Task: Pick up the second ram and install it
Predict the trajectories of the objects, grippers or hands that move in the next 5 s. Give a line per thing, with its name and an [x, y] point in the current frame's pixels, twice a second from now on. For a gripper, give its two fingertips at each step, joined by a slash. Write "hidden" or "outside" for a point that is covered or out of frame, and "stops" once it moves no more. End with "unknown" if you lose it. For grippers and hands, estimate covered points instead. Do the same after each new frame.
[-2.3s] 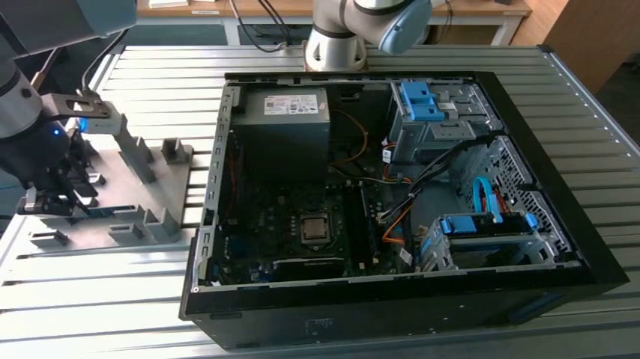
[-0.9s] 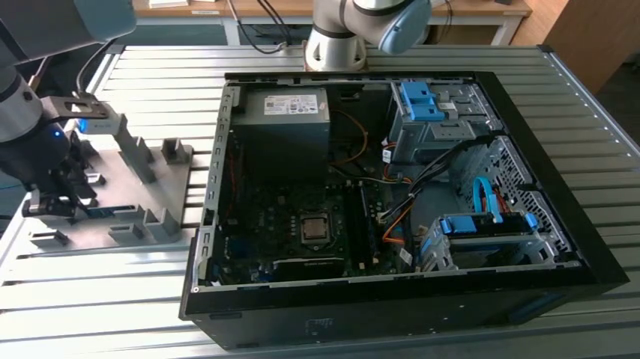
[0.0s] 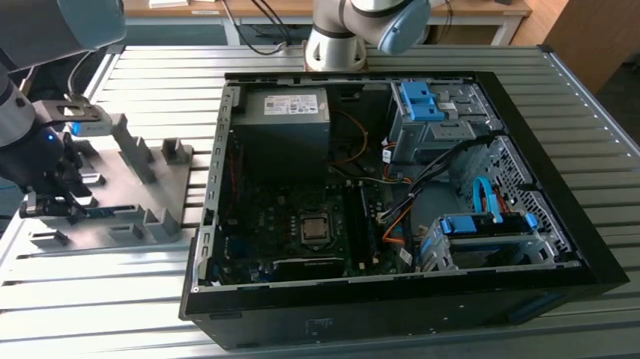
gripper: [81, 197]/[77, 215] [84, 200]/[81, 218] [89, 204]/[87, 221] [92, 207]/[90, 224] [93, 207]/[91, 224] [93, 208]/[91, 223] [92, 214]/[92, 217] stops

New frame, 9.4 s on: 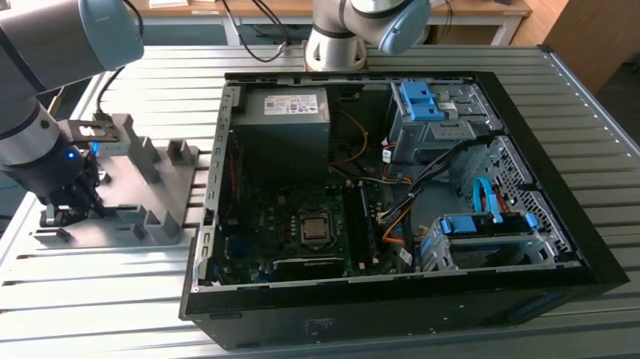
blue RAM stick: [96, 212] [95, 211] [90, 207] [86, 200] [78, 191] [75, 186] [72, 182] [69, 177] [66, 172] [63, 169] [61, 166]
gripper: [96, 214]/[95, 216] [96, 213]/[95, 216] [92, 209]/[91, 212] [86, 202]/[85, 205] [78, 193]/[77, 196] [75, 189]/[74, 191] [72, 184]/[71, 187] [69, 179]/[68, 182] [66, 175]/[65, 177] [63, 171]/[62, 173] [61, 167]/[60, 169]

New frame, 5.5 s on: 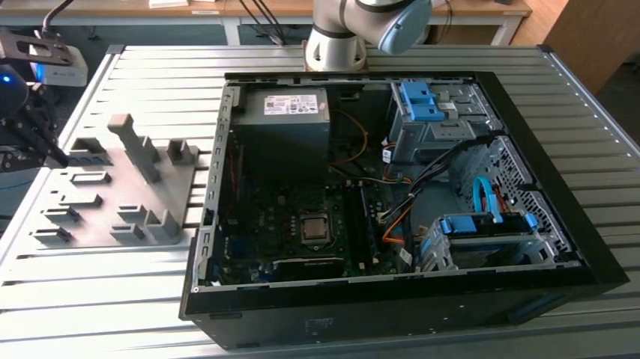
blue RAM stick: [58, 161] [55, 156] [52, 152] [49, 149] [47, 146] [44, 143] [38, 139] [30, 136] [23, 134] [16, 132] [10, 122]
gripper: [58, 162]/[57, 165] [55, 158]/[54, 161] [51, 154]/[50, 157] [49, 151]/[48, 154] [47, 149]/[46, 152] [45, 145]/[43, 148] [38, 138]/[37, 141] [33, 137]/[31, 140] [27, 146]/[26, 149] [17, 137]/[15, 139] [4, 123]/[2, 126]

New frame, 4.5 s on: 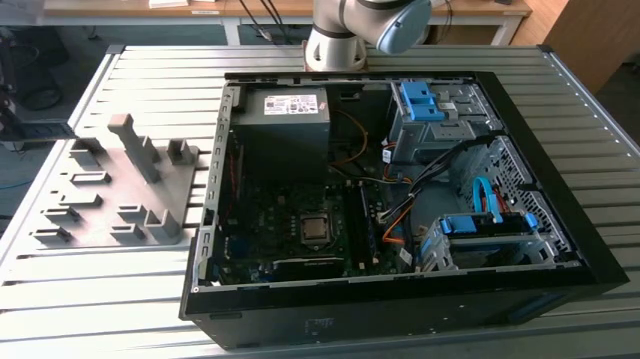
blue RAM stick: [16, 132] [10, 122] [8, 118] [9, 118] [25, 118] [46, 117] [67, 117] [87, 117] [112, 116] [133, 116] [153, 115]
gripper: [17, 137]/[15, 139] [4, 123]/[2, 126] [2, 121]/[0, 124] [7, 121]/[5, 124] [28, 121]/[26, 123] [49, 120]/[47, 123] [70, 120]/[68, 122] [91, 119]/[89, 122] [111, 119]/[110, 122] [132, 119]/[131, 121] [152, 118]/[151, 121]

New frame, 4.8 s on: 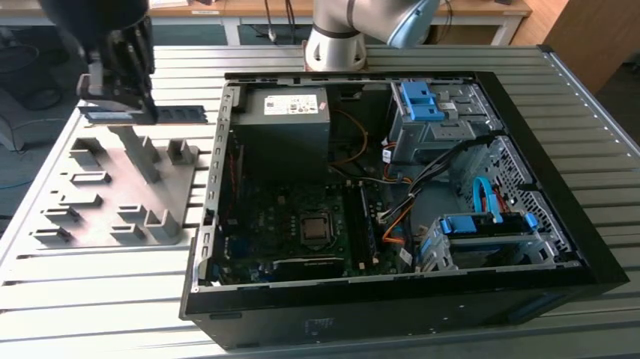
blue RAM stick: [145, 116] [164, 115] [184, 114] [203, 114] [222, 113] [240, 113] [258, 113] [280, 114] [297, 117] [308, 123] [309, 135]
gripper: [144, 118]/[143, 121] [164, 118]/[163, 121] [184, 118]/[184, 120] [204, 117]/[203, 120] [222, 117]/[222, 119] [242, 116]/[242, 119] [261, 116]/[261, 119] [281, 116]/[280, 119] [298, 118]/[298, 121] [309, 124]/[309, 126] [310, 138]/[310, 141]

